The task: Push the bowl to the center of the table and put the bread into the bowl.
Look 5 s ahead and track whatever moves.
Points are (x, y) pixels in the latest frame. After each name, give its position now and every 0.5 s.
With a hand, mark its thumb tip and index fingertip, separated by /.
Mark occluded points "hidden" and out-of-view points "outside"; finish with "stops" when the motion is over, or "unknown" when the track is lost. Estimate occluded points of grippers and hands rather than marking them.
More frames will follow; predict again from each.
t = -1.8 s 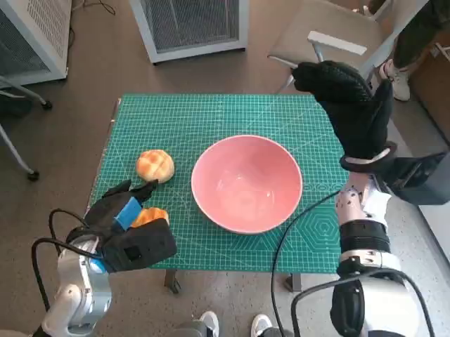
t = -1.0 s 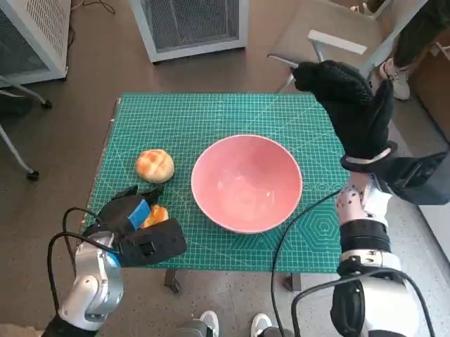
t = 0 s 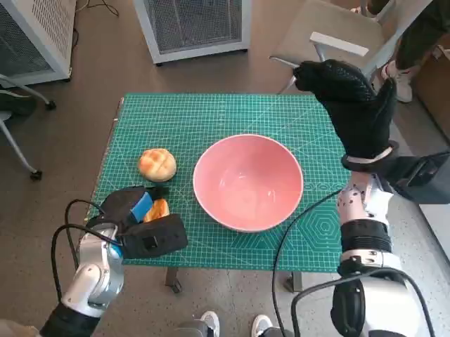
rectangular toasted bread: (148, 213) (147, 211) (148, 219) (146, 214) (143, 207) (143, 197) (154, 179) (195, 156) (228, 152) (245, 155) (245, 162)
hand on the left: (154, 226)/(169, 192) (152, 226)/(168, 194) (152, 234)/(169, 206) (150, 232)/(168, 198) (148, 228)/(166, 189) (147, 218)/(166, 177) (157, 201)/(177, 157) (191, 179)/(222, 135) (222, 173)/(255, 135) (238, 175)/(271, 140) (238, 181)/(269, 150)
hand on the right: (390, 79)/(295, 70) (392, 78)/(296, 72) (394, 75)/(294, 69) (394, 76)/(294, 69) (395, 75)/(295, 69) (395, 74)/(295, 68) (396, 72)/(295, 67) (392, 72)/(292, 66) (394, 77)/(295, 70) (397, 83)/(299, 74) (401, 83)/(304, 73)

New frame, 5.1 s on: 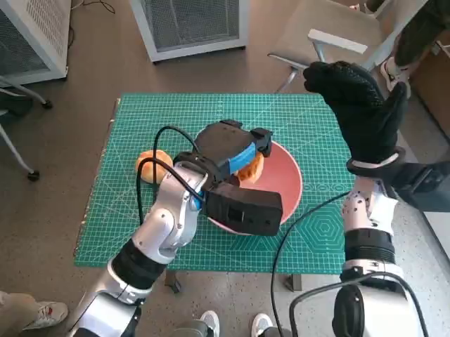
rectangular toasted bread: (244, 164) (246, 166) (250, 185) (250, 190) stops
hand on the left: (237, 183)/(268, 152) (240, 183)/(272, 144) (238, 185)/(271, 135) (239, 188)/(272, 129) (214, 181)/(240, 112) (156, 171)/(167, 95) (143, 172)/(153, 104) (146, 176)/(157, 118) (152, 175)/(160, 123) (155, 175)/(166, 122) (158, 174)/(173, 121)
hand on the right: (402, 83)/(305, 72) (400, 83)/(304, 72) (399, 83)/(303, 72) (398, 84)/(302, 73) (401, 84)/(304, 73) (400, 84)/(304, 74) (398, 82)/(302, 74) (396, 80)/(300, 74) (399, 76)/(301, 71) (405, 76)/(306, 69) (412, 75)/(312, 67)

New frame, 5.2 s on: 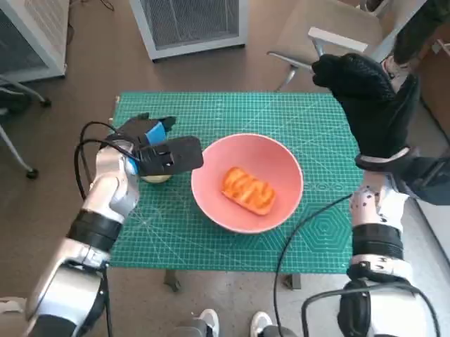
round bread bun: (155, 166) (155, 167) (154, 167) (154, 168) (154, 167) hidden (154, 145) (166, 141) (189, 145) (221, 156) (239, 162)
hand on the left: (159, 174)/(175, 120) (158, 176)/(173, 129) (158, 178)/(171, 138) (157, 180)/(169, 147) (157, 180)/(169, 150) (156, 175)/(170, 143) (157, 164)/(176, 135) (167, 161)/(187, 125) (187, 166)/(212, 128) (214, 175)/(245, 142) (231, 179)/(265, 146)
hand on the right: (414, 75)/(314, 66) (414, 76)/(314, 67) (414, 77)/(314, 69) (414, 79)/(314, 70) (415, 80)/(314, 72) (416, 81)/(314, 72) (415, 82)/(314, 72) (412, 80)/(312, 72) (408, 80)/(307, 72) (406, 82)/(305, 73) (404, 84)/(304, 73)

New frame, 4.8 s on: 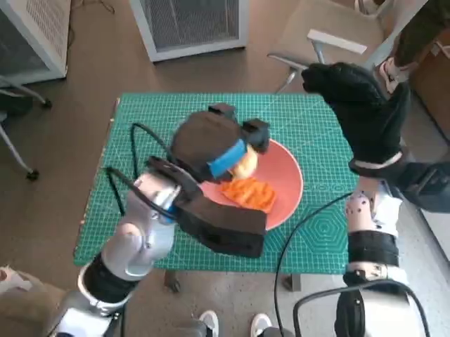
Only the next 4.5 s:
round bread bun: (238, 161) (240, 165) (243, 168) (245, 172) (253, 172) (260, 171) (265, 171) stops
hand on the left: (230, 178)/(264, 147) (233, 179)/(267, 143) (236, 180)/(270, 139) (238, 180)/(272, 134) (226, 164)/(242, 109) (214, 147)/(211, 84) (199, 132)/(185, 62) (179, 121)/(166, 46) (160, 110)/(147, 29) (159, 109)/(146, 25)
hand on the right: (404, 84)/(303, 73) (404, 85)/(304, 74) (405, 86)/(306, 74) (406, 88)/(307, 75) (405, 85)/(306, 73) (405, 82)/(305, 71) (405, 76)/(303, 66) (405, 65)/(301, 55) (406, 54)/(299, 45) (407, 51)/(298, 42)

